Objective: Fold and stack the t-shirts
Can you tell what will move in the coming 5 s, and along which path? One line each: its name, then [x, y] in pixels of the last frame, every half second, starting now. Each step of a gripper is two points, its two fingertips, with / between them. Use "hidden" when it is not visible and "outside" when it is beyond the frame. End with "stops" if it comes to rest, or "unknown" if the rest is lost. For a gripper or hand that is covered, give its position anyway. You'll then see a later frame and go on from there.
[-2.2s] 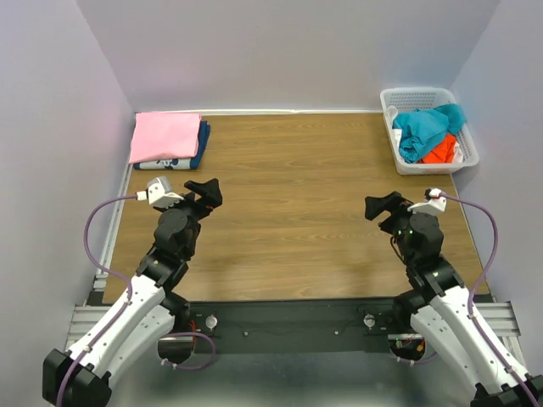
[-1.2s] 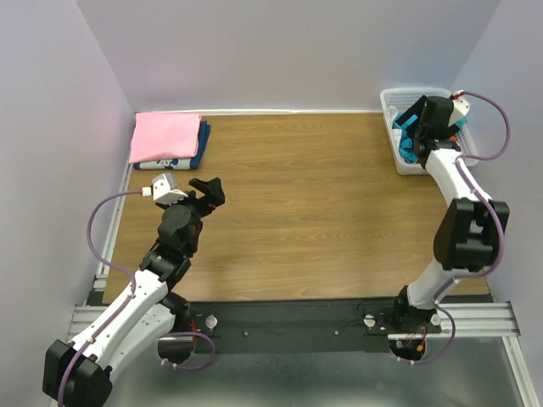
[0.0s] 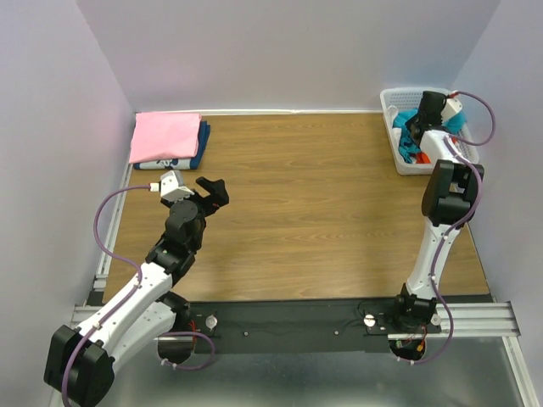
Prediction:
teal t-shirt: [424, 132] [395, 119] [356, 103] [287, 183] [287, 204] [287, 204] [287, 204] [287, 204] [286, 205] [285, 207] [281, 196]
robot's left gripper: [198, 191]/[222, 180] [203, 190]/[227, 180] [211, 190]/[235, 182] [203, 200]/[225, 186] [192, 211]/[212, 194] [201, 198]/[215, 188] [211, 193]/[211, 193] [211, 195]/[211, 195] [211, 195]/[211, 195] [209, 189]/[209, 189] [204, 169]/[204, 169]
robot's right gripper: [414, 126]/[414, 126] [446, 78]/[446, 78] [380, 45]/[380, 45] [340, 178]/[366, 181] [346, 195]/[372, 203] [346, 197]/[371, 205] [326, 204]/[352, 206] [283, 215]/[308, 210] [301, 216]/[308, 215] [320, 201]/[320, 201] [335, 192]/[335, 192]

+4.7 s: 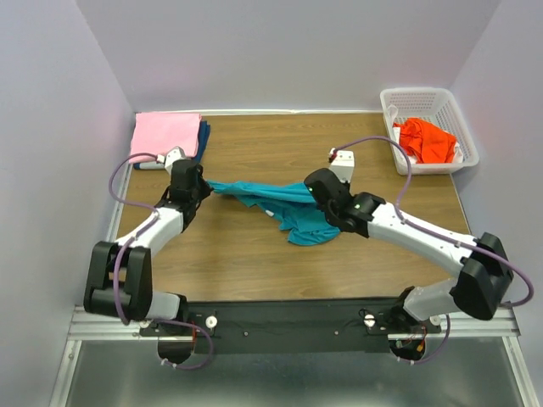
teal t-shirt: [286, 207] [277, 188] [276, 175] [266, 182] [277, 218] [290, 235] [291, 235] [292, 233] [296, 218] [297, 205] [298, 198]
robot's left gripper: [206, 183]/[206, 183] [199, 136]/[199, 136] [139, 102]/[139, 102] [133, 100]/[133, 100] [209, 115]/[233, 106] [217, 136]/[243, 128] [231, 168]/[256, 163] [234, 176]/[258, 171] [236, 162]/[258, 158] [233, 151]/[255, 145] [233, 148]/[255, 142]
robot's right gripper: [328, 194]/[328, 194] [338, 161]/[338, 161] [387, 104]/[387, 104] [372, 107]/[372, 107] [310, 151]/[337, 154] [321, 166]/[349, 171] [345, 186]/[371, 192] [338, 185]/[363, 190] [336, 172]/[360, 176] [337, 158]/[360, 163] [336, 154]/[359, 157]

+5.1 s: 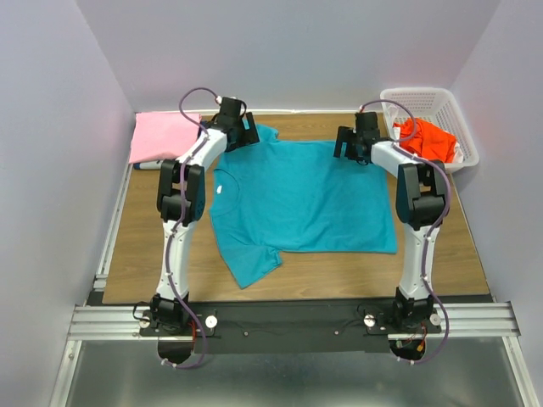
teal t-shirt: [299, 198] [299, 198] [299, 198] [299, 198] [299, 198] [299, 197] [300, 195] [300, 195] [300, 195] [300, 194] [300, 187]
robot's left gripper: [232, 147]/[254, 141] [237, 182]/[263, 177] [232, 257]/[258, 252] [235, 282]/[260, 278] [248, 281]/[248, 281] [254, 269]/[254, 269] [254, 259]/[254, 259] [252, 256]/[252, 256] [250, 255]/[250, 255] [248, 248]/[248, 248] [241, 225]/[241, 225]
robot's right gripper: [335, 155]/[358, 158] [343, 161]/[367, 168] [347, 174]/[370, 181] [347, 175]/[371, 183] [352, 179]/[375, 188] [372, 212]/[393, 230] [373, 233]/[388, 256] [381, 239]/[392, 256] [387, 240]/[391, 246] [390, 240]/[390, 240] [391, 222]/[391, 222]

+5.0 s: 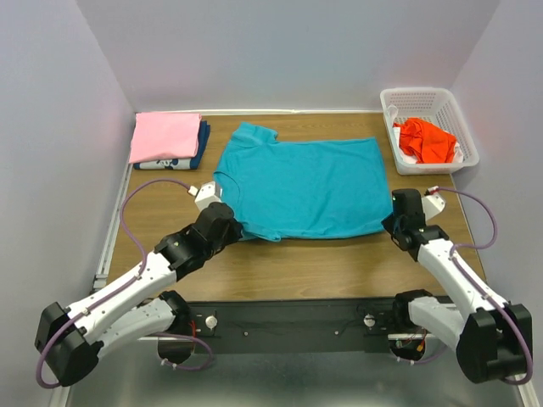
robot's left gripper: [241, 225]/[241, 225] [236, 199]/[236, 199] [236, 190]/[236, 190] [235, 188]/[235, 188] [221, 185]/[245, 178] [238, 192]/[261, 186] [245, 179]/[267, 174] [237, 164]/[260, 158] [242, 189]/[266, 183] [248, 187]/[272, 182] [251, 195]/[274, 190]
robot's right gripper: [391, 222]/[391, 222] [387, 203]/[387, 203] [384, 193]/[384, 193] [380, 188]/[380, 188] [357, 172]/[379, 186] [348, 185]/[371, 198] [349, 184]/[371, 197] [353, 181]/[377, 193] [345, 176]/[368, 186] [345, 175]/[369, 184] [342, 187]/[366, 195]

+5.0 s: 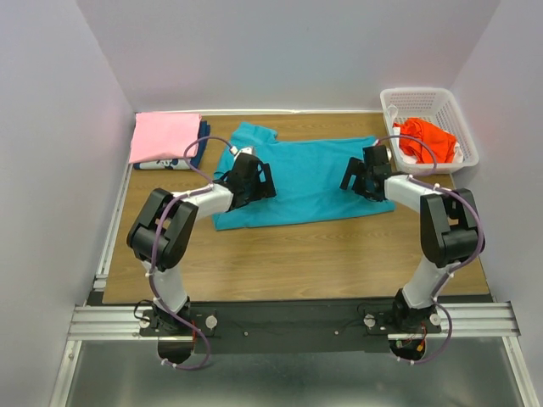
teal t-shirt: [300, 179] [292, 203] [290, 221] stops
robot's left gripper: [251, 195]/[274, 190] [240, 219]/[263, 213] [235, 235]/[259, 227] [222, 166]/[247, 156] [225, 147]/[246, 143] [231, 157]/[240, 156] [236, 156]/[236, 156] [239, 154]/[239, 154] [242, 162]/[242, 162] [241, 167]/[241, 167] [241, 175]/[241, 175]
robot's right gripper: [342, 187]/[366, 195] [340, 212]/[364, 221] [344, 225]/[366, 236] [349, 188]/[372, 201] [348, 195]/[372, 207] [349, 194]/[373, 206] [352, 194]/[376, 205] [354, 168]/[378, 179] [356, 170]/[377, 178] [362, 172]/[378, 178] [370, 176]/[373, 177]

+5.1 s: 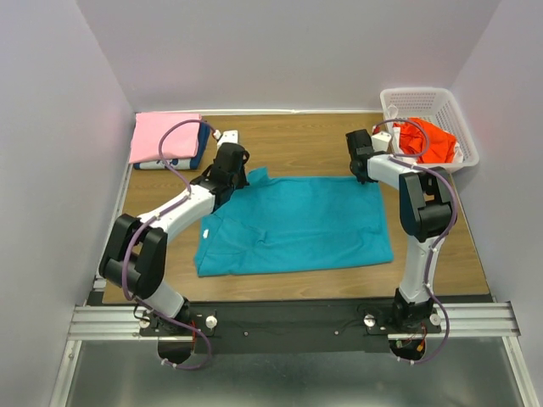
teal t-shirt: [291, 224] [293, 226] [293, 233] [293, 236] stops
robot's left gripper: [240, 175]/[240, 175] [234, 183]/[234, 183] [225, 197]/[225, 197] [225, 219]/[225, 219] [230, 232]/[230, 232] [233, 248]/[236, 246] [227, 249]/[251, 239] [222, 215]/[246, 205] [215, 228]/[237, 216] [212, 228]/[234, 216] [213, 214]/[236, 204]
robot's right gripper: [371, 176]/[372, 177] [374, 175]/[374, 175] [378, 186]/[378, 186] [381, 193]/[381, 193] [381, 196]/[381, 196] [380, 203]/[384, 205] [353, 191]/[379, 201] [253, 231]/[267, 220] [236, 260]/[248, 246] [268, 262]/[288, 250] [299, 215]/[324, 216]

